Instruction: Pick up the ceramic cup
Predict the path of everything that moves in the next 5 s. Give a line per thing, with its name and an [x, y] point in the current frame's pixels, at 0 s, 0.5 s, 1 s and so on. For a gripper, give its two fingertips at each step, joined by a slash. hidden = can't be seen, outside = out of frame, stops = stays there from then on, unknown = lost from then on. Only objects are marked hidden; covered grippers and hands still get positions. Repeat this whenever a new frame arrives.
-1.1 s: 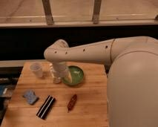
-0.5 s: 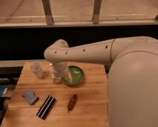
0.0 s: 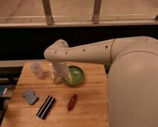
robot's right gripper: [55, 83]/[71, 82] [55, 83]/[71, 82] [55, 83]/[71, 82] [55, 74]/[71, 72] [52, 65]/[67, 63] [40, 62]/[55, 58] [43, 63]/[58, 59] [44, 64]/[58, 61] [42, 63]/[55, 60] [40, 63]/[53, 58] [40, 62]/[53, 59]

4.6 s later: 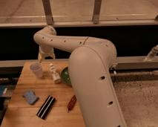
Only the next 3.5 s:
pale white cup: [37, 70] [37, 70] [37, 70] [37, 70] [37, 70] [36, 70] [36, 68] [35, 64]
robot's right gripper: [40, 63]/[53, 58] [39, 62]/[52, 59] [36, 64]/[48, 60] [36, 66]/[49, 62] [35, 67]/[47, 63] [37, 69]/[44, 67] [38, 68]/[40, 67] [39, 61]/[41, 61]

